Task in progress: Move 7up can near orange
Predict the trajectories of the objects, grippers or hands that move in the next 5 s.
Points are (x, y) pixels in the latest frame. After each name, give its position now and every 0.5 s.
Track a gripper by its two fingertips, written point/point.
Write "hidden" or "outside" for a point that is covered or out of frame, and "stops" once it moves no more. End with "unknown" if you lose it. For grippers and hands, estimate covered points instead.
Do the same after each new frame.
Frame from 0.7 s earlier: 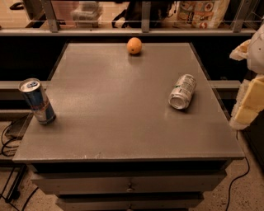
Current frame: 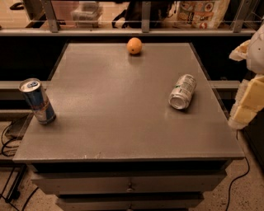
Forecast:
silver 7up can: (182, 91) (182, 91) (182, 91) (182, 91) (182, 91) (182, 91) (182, 90) (183, 86) (181, 71) (178, 56) (173, 57)
robot gripper with yellow fingers: (235, 124)/(231, 56) (224, 121)/(224, 61) (212, 118)/(218, 67) (194, 115)/(202, 66) (183, 113)/(193, 66) (178, 111)/(186, 69) (176, 108)/(179, 79) (179, 104)/(179, 79) (175, 88)/(174, 66) (171, 74)/(170, 53) (166, 75)/(165, 55)

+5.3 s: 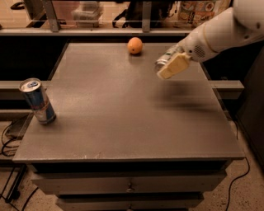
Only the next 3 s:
silver 7up can: (169, 59) (154, 55) (144, 53) (142, 54) stops
robot gripper with yellow fingers: (161, 76)/(161, 56) (146, 69)/(148, 52) (137, 66)/(138, 49) (134, 65)/(136, 50) (132, 64)/(136, 51) (132, 63)/(136, 50) (129, 63)/(136, 48)

